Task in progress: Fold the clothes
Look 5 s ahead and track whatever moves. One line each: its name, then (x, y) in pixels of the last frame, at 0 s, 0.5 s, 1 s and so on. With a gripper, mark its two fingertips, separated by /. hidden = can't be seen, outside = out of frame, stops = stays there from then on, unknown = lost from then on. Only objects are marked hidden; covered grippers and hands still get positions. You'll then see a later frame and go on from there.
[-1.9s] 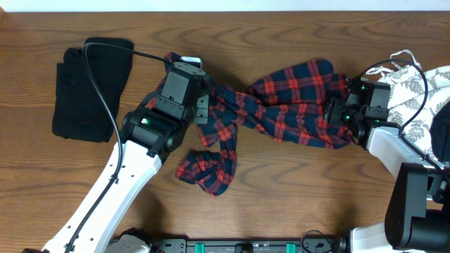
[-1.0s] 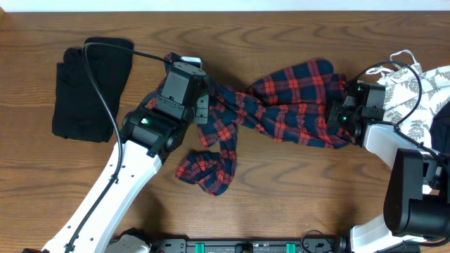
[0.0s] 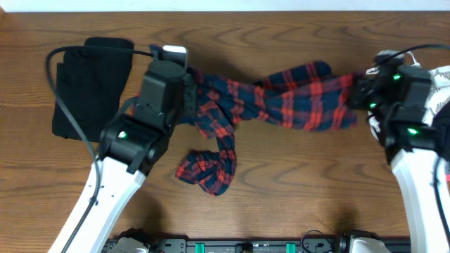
red and navy plaid shirt: (246, 110) (256, 106) (261, 103) (257, 96) (265, 69) (262, 46) (253, 60) (250, 77) (257, 74) (265, 54) (270, 49)
robot's left gripper: (183, 80)/(184, 80) (161, 78)/(162, 79) (138, 80)/(139, 80) (151, 51)/(152, 52) outside outside outside (55, 33)/(57, 33) outside outside outside
robot's right gripper: (353, 80)/(353, 80) (393, 58)/(393, 58) (412, 52)/(412, 52) (392, 50)/(392, 50) outside outside outside outside outside outside outside

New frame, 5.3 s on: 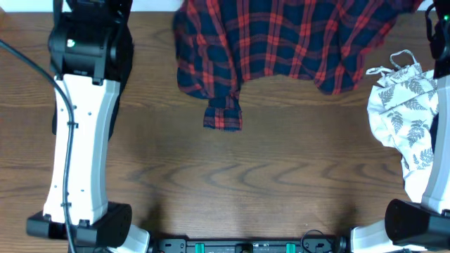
red and navy plaid shirt: (273, 46) (271, 65) (269, 83) (274, 67) (229, 18) (264, 45) (263, 43) (260, 36) (251, 46) (242, 61) (241, 76)
robot's left gripper: outside outside outside outside outside outside outside outside outside (149, 46)/(150, 45) (148, 78)/(149, 78)
robot's right gripper: outside outside outside outside outside outside outside outside outside (381, 52)/(381, 52) (379, 87)/(379, 87)

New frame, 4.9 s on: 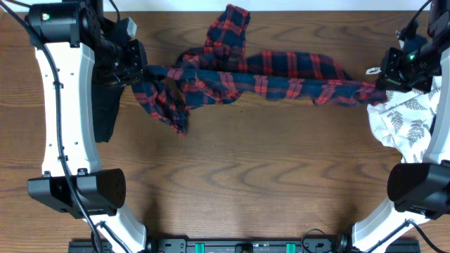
red and navy plaid shirt: (240, 74) (246, 83) (252, 95) (254, 109) (254, 116) (256, 121) (257, 125) stops
robot's left gripper: (148, 78)/(149, 78) (154, 80)/(155, 80) (154, 121)/(155, 121) (166, 173)/(167, 173) (168, 185)/(169, 185) (160, 190)/(174, 186) (167, 94)/(181, 94) (192, 90)/(205, 92) (190, 99)/(203, 101) (189, 104)/(202, 107) (190, 105)/(195, 106)
robot's right gripper: (379, 87)/(379, 87) (371, 104)/(371, 104) (351, 135)/(351, 135) (344, 168)/(344, 168) (355, 175)/(355, 175) (354, 166)/(364, 174) (330, 137)/(342, 143) (319, 157)/(331, 162) (318, 156)/(332, 162) (318, 157)/(331, 163) (325, 160)/(333, 164)

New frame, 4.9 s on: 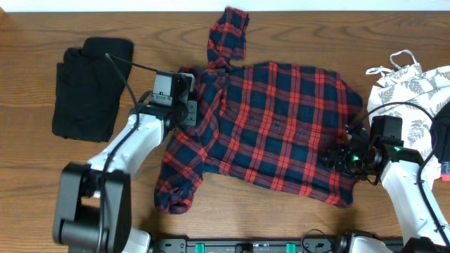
robot's left gripper: (191, 106)/(197, 107) (191, 107)/(194, 107) (186, 130)/(187, 131) (157, 147)/(157, 147) (163, 169)/(164, 169) (161, 160)/(172, 155) (156, 84)/(166, 81) (179, 60)/(186, 59) (195, 74)/(201, 72) (209, 83)/(215, 82) (209, 83)/(214, 82)
robot's right gripper: (320, 158)/(334, 165) (330, 163)/(330, 163) (324, 165)/(324, 165) (330, 156)/(330, 156) (340, 157)/(340, 157) (336, 154)/(342, 159) (367, 95)/(380, 100) (338, 84)/(352, 88) (319, 93)/(331, 96) (317, 94)/(329, 98) (320, 96)/(333, 101)

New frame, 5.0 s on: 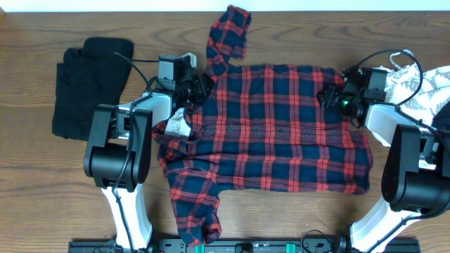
robot's left gripper: (207, 82)/(213, 80) (183, 66)/(189, 65) (176, 65)/(181, 63) (157, 95)/(166, 92) (156, 160)/(166, 157) (164, 172)/(171, 170) (173, 173)/(181, 170) (170, 178)/(178, 174) (165, 182)/(174, 177) (170, 185)/(179, 180) (181, 181)/(181, 180)
robot's right gripper: (320, 96)/(333, 101) (330, 87)/(343, 92) (326, 85)/(342, 91) (334, 92)/(355, 99) (325, 140)/(355, 156) (337, 150)/(362, 174) (343, 165)/(361, 192) (351, 167)/(367, 195) (350, 166)/(367, 194) (352, 169)/(362, 185) (357, 177)/(357, 177)

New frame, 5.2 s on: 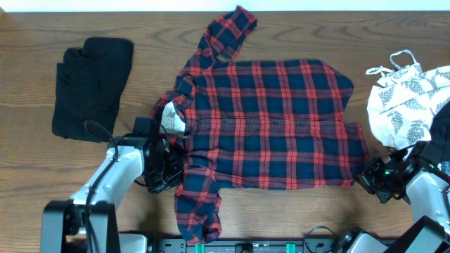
red and navy plaid shirt: (254, 127) (253, 124) (246, 110) stops
robot's left gripper: (183, 180)/(184, 180) (182, 164)/(182, 164) (158, 125)/(159, 125) (159, 104)/(159, 104) (160, 106)/(160, 106) (162, 116)/(163, 116) (167, 152)/(167, 152) (165, 147)/(165, 147) (158, 164)/(159, 164) (178, 189)/(178, 189) (186, 196)/(195, 195)
robot's right gripper: (357, 177)/(357, 177) (352, 159)/(352, 159) (369, 128)/(369, 128) (363, 112)/(363, 112) (349, 112)/(362, 123) (348, 97)/(362, 105) (322, 126)/(323, 126) (317, 132)/(320, 133) (321, 124)/(332, 127) (325, 125)/(342, 128) (324, 125)/(343, 129)

